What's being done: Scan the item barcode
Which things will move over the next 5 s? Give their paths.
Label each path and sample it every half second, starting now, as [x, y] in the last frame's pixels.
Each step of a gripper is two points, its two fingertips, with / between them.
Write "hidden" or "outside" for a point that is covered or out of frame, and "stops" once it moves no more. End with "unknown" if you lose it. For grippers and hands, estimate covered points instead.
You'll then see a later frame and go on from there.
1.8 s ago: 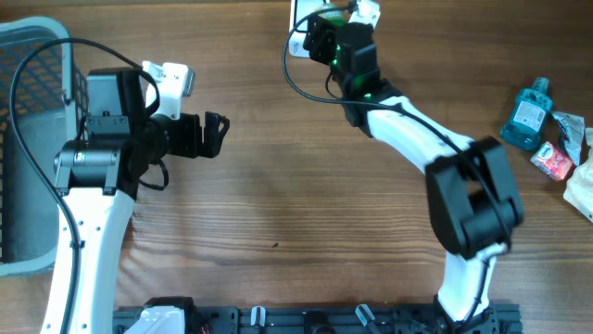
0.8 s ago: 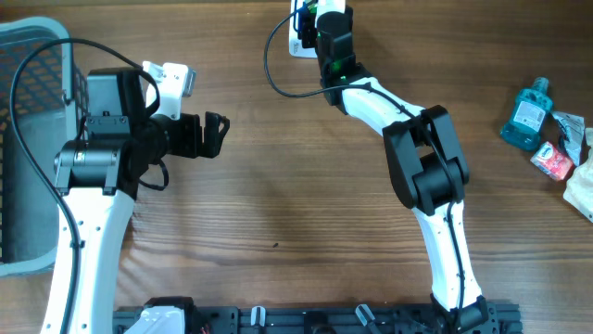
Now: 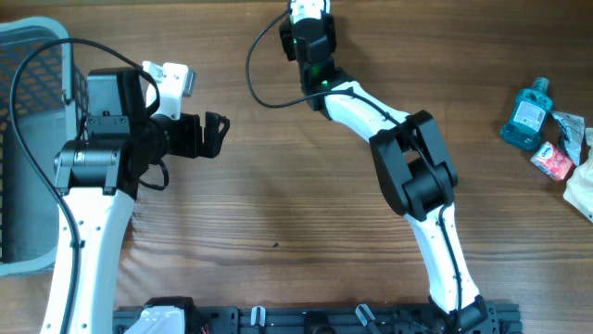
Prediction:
small jar with green lid: hidden hidden [460, 121] [492, 143] [532, 170] [549, 175] stops
robot's left gripper: [179, 115]/[226, 123] [179, 115]/[226, 123] [179, 115]/[226, 123] [179, 114]/[226, 122] [179, 114]/[226, 122] [119, 37]/[191, 60] outside/[93, 33] [13, 139]/[121, 146] [26, 190]/[137, 196] [11, 300]/[133, 283] [23, 295]/[141, 290]
robot's right gripper: [290, 20]/[318, 13] [361, 27]/[396, 35] [442, 101]/[467, 125] [482, 158]/[497, 185] [556, 164]/[565, 207] outside outside outside outside [565, 308]/outside [507, 194]/[568, 176]

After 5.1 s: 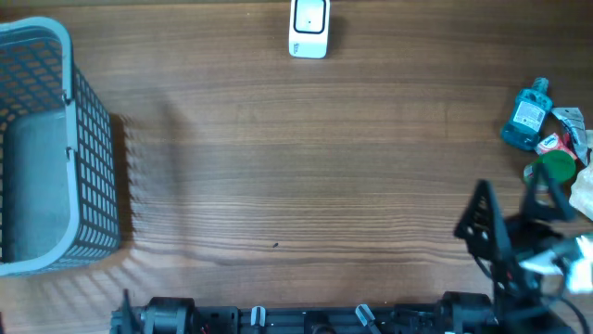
robot's left gripper: [1, 297]/[123, 285] [27, 245]/[132, 237] [28, 245]/[132, 237] [70, 229]/[157, 233] [136, 163]/[201, 175] [156, 172]/[209, 178] stops
robot's right gripper: [484, 178]/[537, 161] [438, 164]/[473, 161] [435, 166]/[467, 171] [436, 166]/[467, 172] [436, 166]/[467, 172] [436, 166]/[467, 172] [436, 166]/[467, 172] [435, 166]/[467, 171] [425, 169]/[467, 170] stops

